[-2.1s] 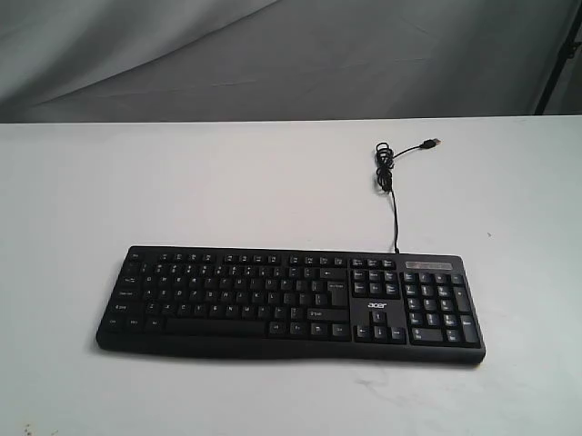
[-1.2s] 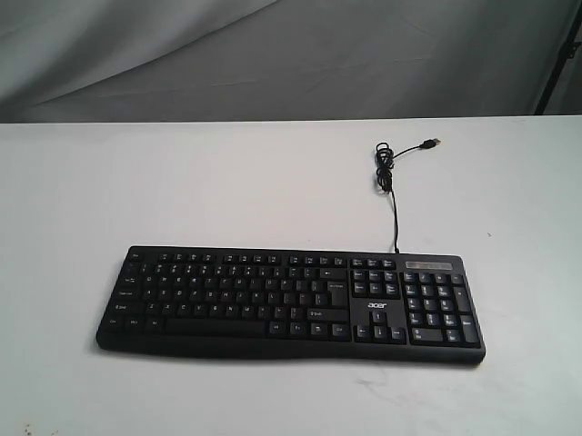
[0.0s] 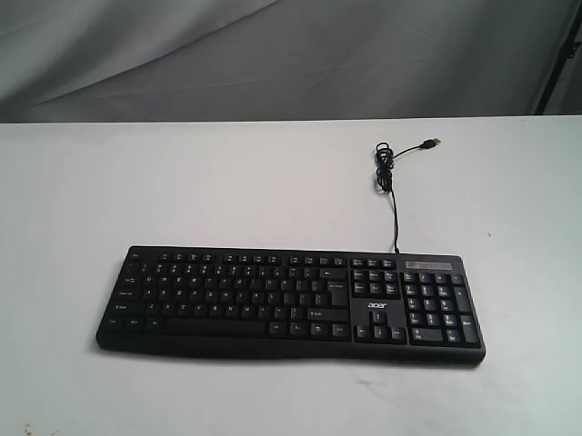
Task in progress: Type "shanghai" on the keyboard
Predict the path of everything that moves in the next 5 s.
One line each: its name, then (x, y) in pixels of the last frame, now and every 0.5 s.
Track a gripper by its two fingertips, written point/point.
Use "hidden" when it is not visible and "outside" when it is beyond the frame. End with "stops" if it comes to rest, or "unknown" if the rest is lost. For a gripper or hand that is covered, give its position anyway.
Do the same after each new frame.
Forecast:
robot's right gripper: outside outside (311, 110)/(311, 110) (168, 245)/(168, 245) (151, 277)/(151, 277) (148, 289)/(148, 289) (151, 291)/(151, 291) (156, 290)/(156, 290) (214, 276)/(214, 276) (213, 290)/(213, 290) (216, 300)/(216, 300)

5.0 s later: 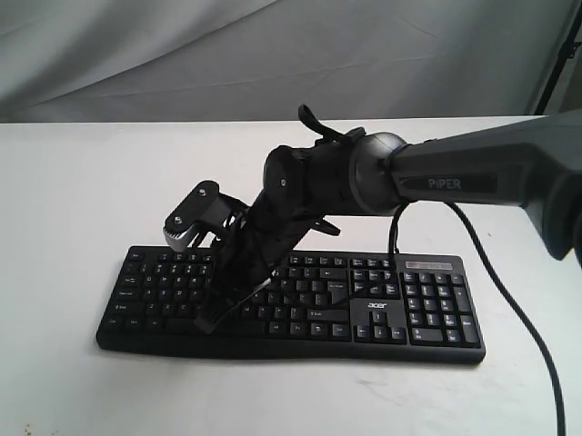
robot's right gripper: (216, 300)/(216, 300) (178, 251)/(178, 251) (124, 280)/(124, 280) (135, 288)/(135, 288) (138, 290)/(138, 290) (137, 295)/(137, 295) (151, 259)/(151, 259) (227, 286)/(227, 286) (219, 297)/(219, 297) (223, 307)/(223, 307) (225, 314)/(225, 314)

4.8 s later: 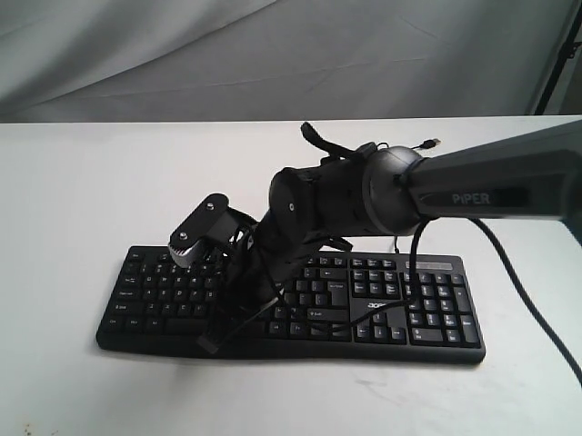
robot's right gripper: (225, 314)/(225, 314) (208, 281)/(208, 281) (202, 281)/(202, 281) (205, 290)/(205, 290) (204, 288)/(204, 288) (205, 295)/(205, 295) (222, 286)/(222, 286) (219, 281)/(219, 281) (215, 281)/(215, 281) (218, 290)/(218, 290) (219, 296)/(219, 296)

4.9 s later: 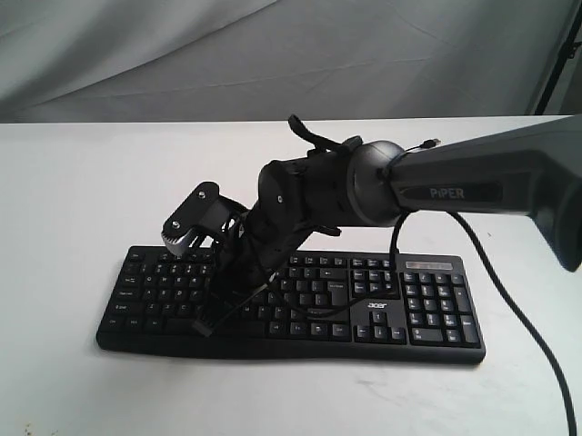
robot's right gripper: (220, 296)/(220, 296) (170, 256)/(170, 256) (132, 279)/(132, 279) (138, 289)/(138, 289) (140, 294)/(140, 294) (183, 246)/(183, 246) (245, 269)/(245, 269) (244, 277)/(244, 277) (249, 281)/(249, 281) (249, 281)/(249, 281) (248, 265)/(248, 265)

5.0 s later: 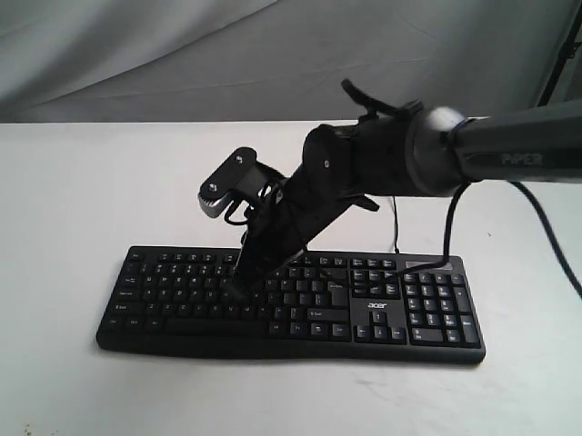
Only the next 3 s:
robot's right gripper: (248, 265)/(248, 265) (264, 160)/(264, 160) (306, 19)/(306, 19) outside outside stops

